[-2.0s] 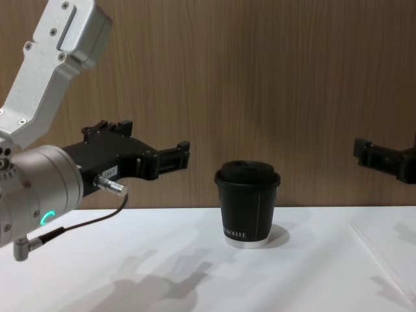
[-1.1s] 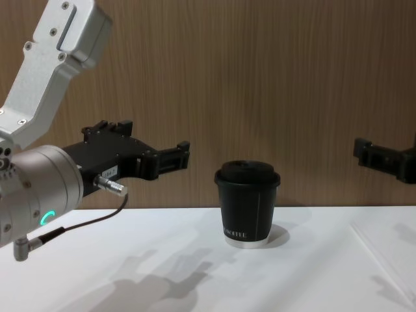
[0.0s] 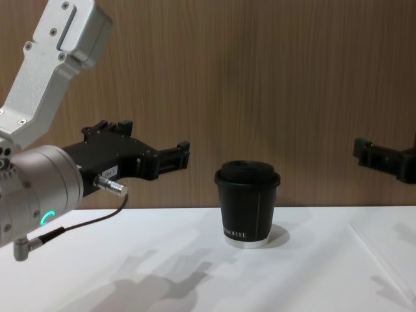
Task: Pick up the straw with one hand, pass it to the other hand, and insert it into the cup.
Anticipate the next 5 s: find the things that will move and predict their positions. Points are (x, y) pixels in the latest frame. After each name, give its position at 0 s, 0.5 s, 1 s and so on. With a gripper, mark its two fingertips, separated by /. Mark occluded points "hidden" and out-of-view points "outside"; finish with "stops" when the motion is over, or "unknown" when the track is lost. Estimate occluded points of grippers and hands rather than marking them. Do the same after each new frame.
right gripper: (359, 148)/(415, 133) (363, 151)/(415, 137) (370, 184)/(415, 170) (376, 217)/(415, 203) (373, 234)/(415, 221) (373, 252)/(415, 240) (375, 271)/(415, 258) (378, 283)/(415, 270) (376, 287)/(415, 274) (380, 285)/(415, 274) (387, 284)/(413, 276)

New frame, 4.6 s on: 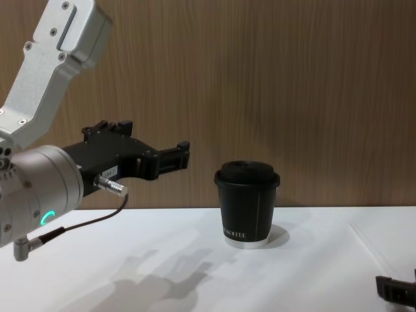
white plastic straw: (384, 262) (374, 260) (364, 259) (363, 257) (365, 229) (364, 188) (350, 151) (329, 115) (310, 99) (299, 93) (294, 91)
right gripper: (381, 285)/(415, 274) (389, 284)/(412, 277) (397, 284)/(408, 280) (404, 282)/(410, 280) (411, 257)/(415, 254) (415, 222)/(415, 217) (415, 184)/(415, 179) (406, 141)/(409, 135) (390, 123)/(393, 117) (381, 118)/(383, 112) (376, 116)/(378, 110)

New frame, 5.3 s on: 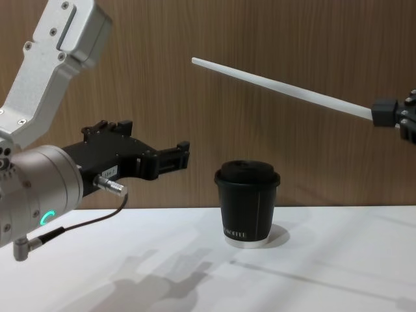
left gripper: (185, 148)/(127, 127) (185, 148)/(127, 127) (197, 147)/(142, 132) (210, 146)/(157, 138) (219, 138)/(170, 143) (222, 115)/(183, 137) (232, 92)/(201, 126) (248, 77)/(218, 116) (253, 72)/(224, 112) (259, 63)/(229, 105) (259, 63)/(235, 98)

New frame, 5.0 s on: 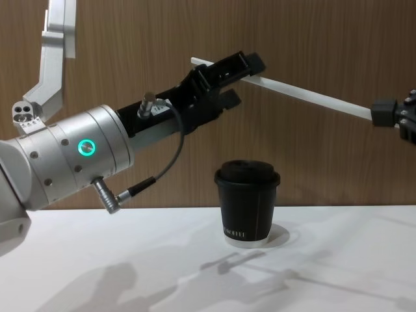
white plastic straw: (292, 91) (294, 97) (294, 101) (294, 102) (294, 102) (280, 122) (281, 120) (276, 124) (260, 112) (239, 78) (220, 50)
left gripper: (259, 63)/(235, 98) (252, 72)/(242, 88) (248, 77)/(245, 83) (246, 79)/(245, 82) (246, 79)/(245, 82) (245, 79)/(244, 82) (246, 79)/(244, 81) (249, 77)/(247, 80) (246, 63)/(244, 66) (234, 19)/(232, 22) (220, 0)/(218, 0)
right gripper: (374, 116)/(376, 110) (374, 116)/(376, 110) (374, 116)/(376, 110) (374, 116)/(376, 109) (374, 116)/(376, 109) (372, 118)/(375, 106) (361, 131)/(375, 96) (357, 145)/(382, 84) stops

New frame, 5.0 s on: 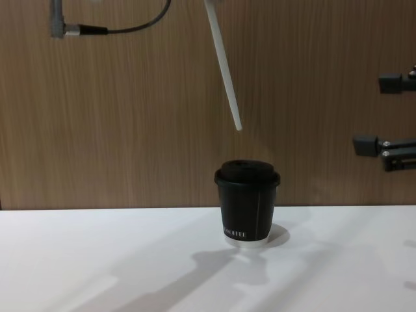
white plastic straw: (220, 50) (218, 56) (217, 63) (220, 71) (224, 77) (229, 81) (233, 84) (236, 89) (238, 104) (240, 123) (242, 142)
left gripper: (220, 0)/(218, 0) (222, 4)/(219, 5) (223, 12)/(220, 13) (225, 24)/(223, 25) (230, 33)/(228, 33) (236, 39)/(233, 40) (241, 44)/(238, 45) (245, 50)/(242, 50) (247, 57)/(242, 56) (251, 64)/(241, 63) (254, 72)/(239, 69)

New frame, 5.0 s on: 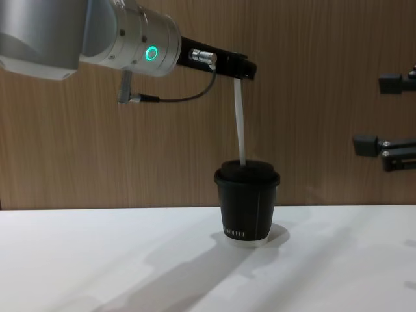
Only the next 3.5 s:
white plastic straw: (242, 142) (235, 153) stops
left gripper: (254, 72)/(239, 69) (263, 75)/(219, 69) (262, 79)/(214, 75) (255, 78)/(203, 79) (257, 74)/(204, 76) stops
right gripper: (357, 145)/(382, 84) (356, 141)/(382, 81) (354, 114)/(384, 59) (352, 60)/(390, 21) (348, 30)/(390, 11) (344, 0)/(391, 0) (335, 0)/(382, 12) (331, 0)/(378, 17)

